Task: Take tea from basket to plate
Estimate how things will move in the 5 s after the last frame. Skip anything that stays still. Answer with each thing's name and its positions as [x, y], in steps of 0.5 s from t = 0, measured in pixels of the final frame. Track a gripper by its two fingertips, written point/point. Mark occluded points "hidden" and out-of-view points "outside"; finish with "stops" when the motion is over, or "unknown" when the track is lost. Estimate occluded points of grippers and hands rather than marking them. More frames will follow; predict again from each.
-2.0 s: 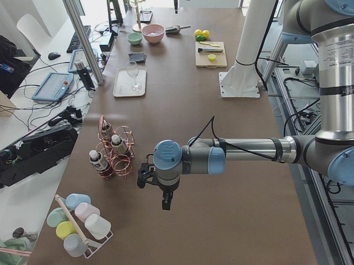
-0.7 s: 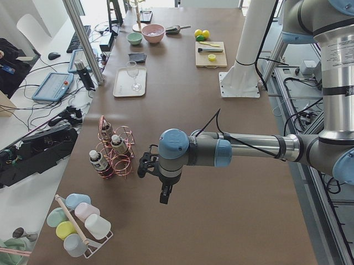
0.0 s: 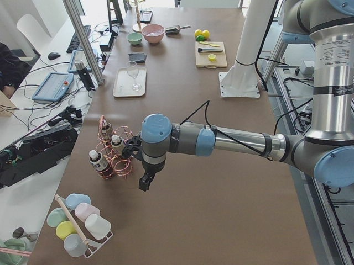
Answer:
copper wire basket: [115, 150] [115, 150] [115, 150] [115, 150] [115, 150] [115, 150] [115, 150] [115, 150] [117, 146] [121, 140] [124, 133]
tea bottle with white cap: [107, 132] [107, 132] [107, 132] [107, 132] [107, 132] [107, 132] [107, 132] [107, 132] [108, 130] [108, 126] [109, 122]
tea bottle with white cap: [101, 164] [101, 164] [101, 164] [101, 164] [101, 164] [101, 164] [101, 164] [101, 164] [104, 161] [109, 156] [113, 150]
tea bottle with white cap: [121, 147] [121, 147] [121, 147] [121, 147] [121, 147] [121, 147] [121, 147] [121, 147] [123, 144] [126, 137] [129, 130]
robot's left gripper: [149, 189]/[159, 170] [116, 166]/[134, 154] [103, 142]/[123, 134] [104, 126]/[123, 120] [95, 127]/[114, 122] [90, 127]/[110, 122] [90, 130]/[110, 125] [90, 128]/[107, 124] [95, 129]/[102, 127] [95, 126]/[100, 125] [104, 107]/[110, 106]

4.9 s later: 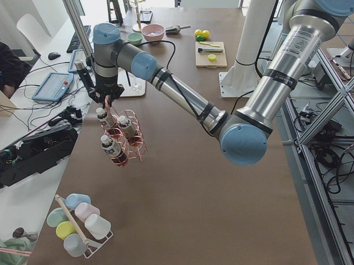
copper wire basket: [124, 134] [123, 128] [125, 115] [133, 96] [154, 88] [168, 81] [176, 71] [180, 70] [184, 70] [181, 70] [178, 70]
tea bottle with white cap: [108, 123] [110, 115] [113, 102] [121, 83] [140, 76] [154, 69] [164, 61] [170, 60] [175, 60] [173, 59] [170, 59]
tea bottle with white cap: [114, 151] [109, 143] [109, 130] [120, 110] [143, 101] [160, 91] [171, 82] [173, 80] [175, 79] [172, 78] [170, 78]
tea bottle with white cap: [129, 131] [128, 126] [131, 115] [139, 94] [159, 85] [173, 77] [181, 66] [185, 67] [189, 67] [186, 68] [184, 68]
robot's left gripper: [102, 110]/[108, 109] [107, 99]/[112, 99] [103, 77]/[108, 77] [117, 62]/[122, 62] [141, 56]/[146, 56] [159, 49]/[163, 48] [166, 43]/[170, 42] [171, 42]/[174, 41] [173, 42]/[177, 41] [176, 41]/[180, 40] [177, 43]/[181, 42]

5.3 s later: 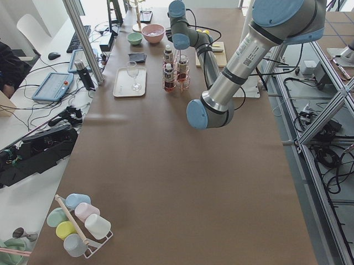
tea bottle with white cap: [169, 59] [171, 59] [172, 60] [174, 61] stops
robot's right gripper: [179, 5]/[180, 1] [179, 5]/[180, 1] [179, 5]/[180, 1] [173, 4]/[175, 1] [171, 14]/[173, 9] [168, 20]/[172, 15] [170, 27]/[176, 22] [170, 38]/[177, 33] [169, 44]/[176, 39] [168, 46]/[175, 42] [166, 52]/[173, 48]

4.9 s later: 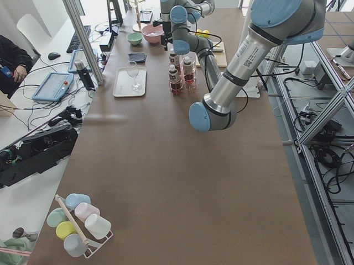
copper wire basket: [183, 73] [183, 73] [182, 73] [181, 73] [181, 72] [180, 70] [177, 68] [166, 73] [155, 77] [143, 84] [126, 100]
tea bottle with white cap: [175, 62] [175, 62] [173, 59] [170, 53] [164, 49] [151, 49] [140, 50] [138, 54] [136, 58] [134, 61] [134, 61]
tea bottle with white cap: [175, 79] [175, 79] [175, 80] [175, 80] [175, 79] [173, 77] [169, 76] [159, 82] [148, 88] [137, 96] [122, 114]
tea bottle with white cap: [188, 70] [188, 70] [188, 70] [187, 70] [186, 69] [185, 67] [183, 66] [173, 70] [162, 75] [151, 81] [134, 97]
robot's left gripper: [177, 45]/[181, 45] [177, 45]/[181, 45] [177, 45]/[181, 45] [177, 45]/[181, 45] [177, 45]/[181, 45] [177, 44]/[181, 43] [175, 41]/[179, 40] [168, 41]/[172, 40] [153, 45]/[157, 44] [139, 51]/[143, 50] [119, 66]/[124, 65]
robot's right gripper: [166, 52]/[173, 47] [170, 56]/[176, 51] [171, 51]/[174, 49] [168, 43]/[171, 41] [160, 30]/[163, 29] [149, 28]/[152, 27] [135, 38]/[138, 36] [132, 46]/[134, 44] [132, 52]/[134, 50] [131, 53]/[136, 48] [137, 36]/[143, 31]

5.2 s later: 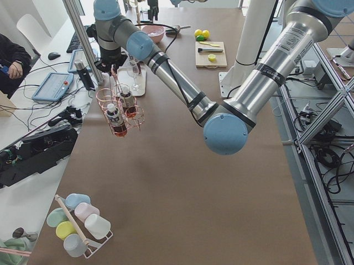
copper wire basket: [120, 106] [112, 118] [109, 129] [111, 130] [111, 136] [111, 140] stops
tea bottle with white cap: [116, 120] [106, 132] [99, 144] [100, 145] [97, 151] [97, 153] [99, 152] stops
tea bottle with white cap: [128, 103] [121, 114] [117, 126] [119, 128] [118, 134] [117, 138] [119, 138] [120, 137] [120, 137] [120, 137] hidden
robot's left gripper: [113, 72]/[118, 71] [97, 87]/[102, 86] [93, 102]/[98, 101] [91, 109]/[96, 108] [91, 115]/[96, 115] [93, 119]/[98, 119] [92, 118]/[101, 118] [87, 116]/[107, 116] [91, 113]/[113, 112] [100, 117]/[124, 113] [115, 162]/[130, 144]
robot's right gripper: [147, 28]/[151, 24] [167, 13]/[170, 8] [178, 9]/[179, 3] [180, 10]/[181, 4] [178, 10]/[179, 4] [176, 9]/[177, 3] stops

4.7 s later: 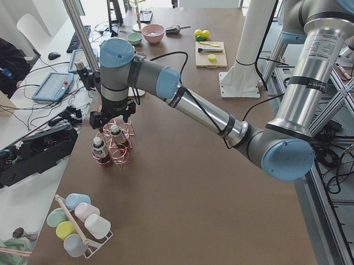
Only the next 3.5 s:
robot's left gripper: [101, 129]/[124, 121] [124, 177]/[134, 157] [146, 208]/[148, 185] [151, 204]/[146, 182] [155, 195]/[149, 175] [164, 189]/[158, 171] [173, 192]/[167, 173] [174, 195]/[168, 175]

